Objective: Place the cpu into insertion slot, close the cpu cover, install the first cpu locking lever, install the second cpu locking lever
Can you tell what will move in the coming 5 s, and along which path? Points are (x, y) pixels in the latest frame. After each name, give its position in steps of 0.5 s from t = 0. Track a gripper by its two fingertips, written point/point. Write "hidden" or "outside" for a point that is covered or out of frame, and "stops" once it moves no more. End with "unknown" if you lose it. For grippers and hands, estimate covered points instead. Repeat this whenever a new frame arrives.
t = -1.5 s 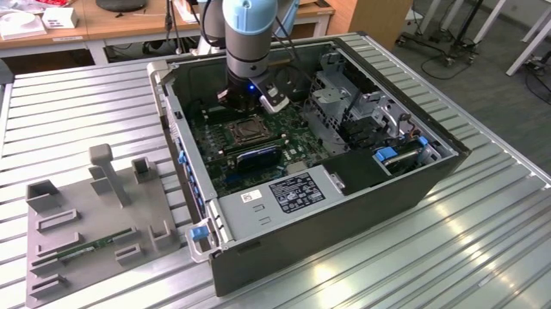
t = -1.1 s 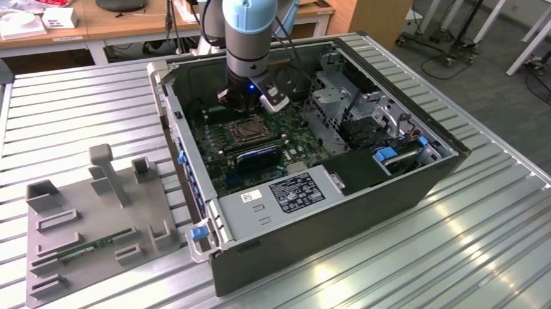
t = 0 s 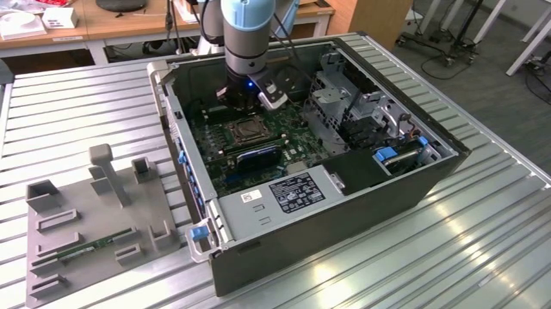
gripper: (244, 113)/(244, 113) (244, 113)/(243, 113) (244, 113)/(243, 113) (244, 112)/(243, 112) (244, 108)/(243, 108) (244, 106)/(243, 106) (244, 105)/(244, 105) stops

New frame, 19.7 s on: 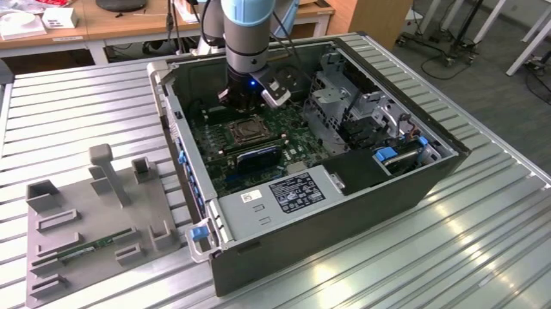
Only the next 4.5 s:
gripper: (246, 116)/(245, 116) (246, 117)/(246, 117) (246, 118)/(246, 118) (246, 118)/(246, 118) (246, 116)/(246, 117) (247, 113)/(246, 113) (246, 109)/(246, 109) (244, 106)/(244, 106) stops

